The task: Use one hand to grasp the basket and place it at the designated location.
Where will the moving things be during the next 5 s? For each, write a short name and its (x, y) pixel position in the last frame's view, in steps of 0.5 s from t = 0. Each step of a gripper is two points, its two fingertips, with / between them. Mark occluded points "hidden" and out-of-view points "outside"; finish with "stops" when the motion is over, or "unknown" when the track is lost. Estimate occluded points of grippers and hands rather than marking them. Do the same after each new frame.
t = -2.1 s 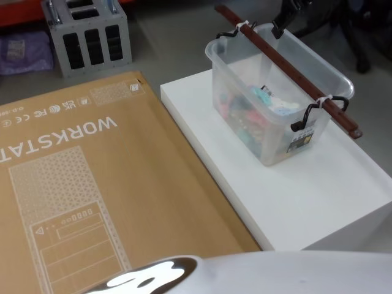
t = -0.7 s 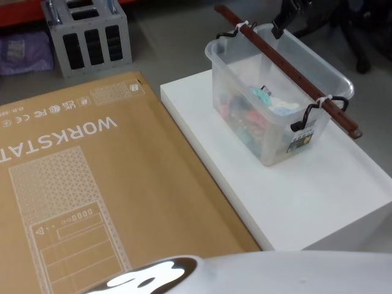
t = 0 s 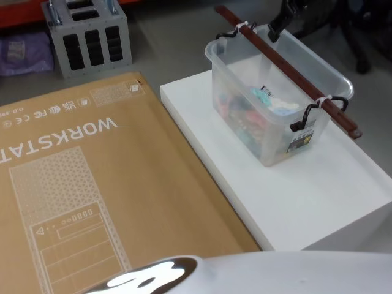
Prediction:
clear plastic basket with wooden handle: (276, 93) (276, 93) (276, 93) (276, 93) (276, 93) (276, 93) (274, 92) (272, 91) (270, 84) (268, 74) (266, 64)
black two-finger gripper: (273, 39)/(305, 29) (268, 51)/(299, 42) (265, 67)/(298, 56) (264, 80)/(294, 69) (269, 78)/(291, 69) (275, 76)/(288, 69) (275, 75)/(286, 68) (273, 73)/(285, 66) (273, 64)/(284, 57) (272, 53)/(283, 46) (271, 42)/(283, 35)

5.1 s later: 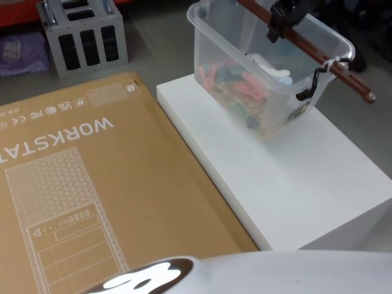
clear plastic basket with wooden handle: (265, 62) (245, 63) (224, 63) (201, 69) (172, 81) (149, 100) (129, 129) (121, 156) (120, 176) (120, 197) (119, 201)
black two-finger gripper: (271, 40)/(283, 33) (252, 41)/(262, 33) (232, 42)/(242, 34) (210, 49)/(218, 39) (184, 65)/(191, 54) (163, 85)/(168, 72) (145, 113)/(148, 98) (138, 140)/(139, 124) (138, 163)/(137, 147) (138, 186)/(135, 169) (139, 183)/(132, 159)

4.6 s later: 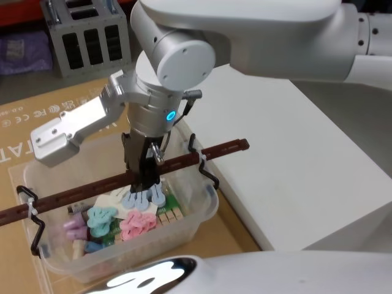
black two-finger gripper: (138, 190)/(135, 174) (139, 181)/(131, 156) (139, 172)/(127, 137) (140, 162)/(126, 117) (143, 146)/(128, 101) (143, 154)/(127, 108) (137, 176)/(120, 132) (127, 188)/(113, 145) (128, 195)/(115, 153) (129, 197)/(118, 160) (130, 190)/(124, 166)

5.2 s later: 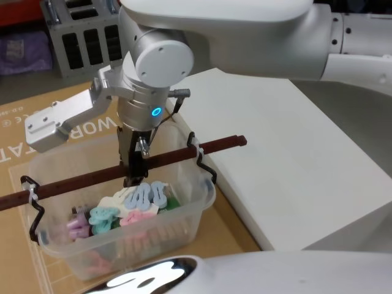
clear plastic basket with wooden handle: (121, 198) (124, 190) (127, 181) (137, 156) (166, 112) (198, 79) (233, 61) (260, 46) (270, 49) (272, 61) (273, 73)
black two-finger gripper: (131, 186)/(128, 169) (134, 176)/(131, 160) (136, 167)/(135, 150) (145, 140)/(146, 124) (171, 97)/(178, 84) (200, 59)/(208, 48) (232, 35)/(242, 26) (258, 18)/(269, 11) (267, 22)/(278, 16) (268, 35)/(279, 29) (269, 49)/(280, 43)

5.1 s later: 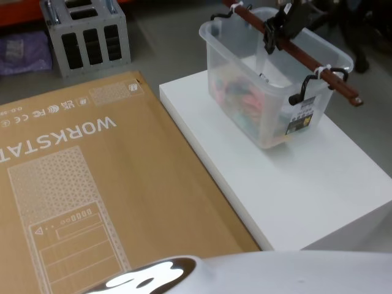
clear plastic basket with wooden handle: (273, 75) (273, 81) (273, 87) (273, 93) (274, 93) (274, 93) stops
black two-finger gripper: (269, 51)/(281, 46) (269, 60)/(281, 54) (270, 69)/(282, 62) (270, 78)/(283, 70) (270, 60)/(296, 51) (274, 40)/(306, 30) (278, 25)/(311, 16) (279, 25)/(312, 16) stops

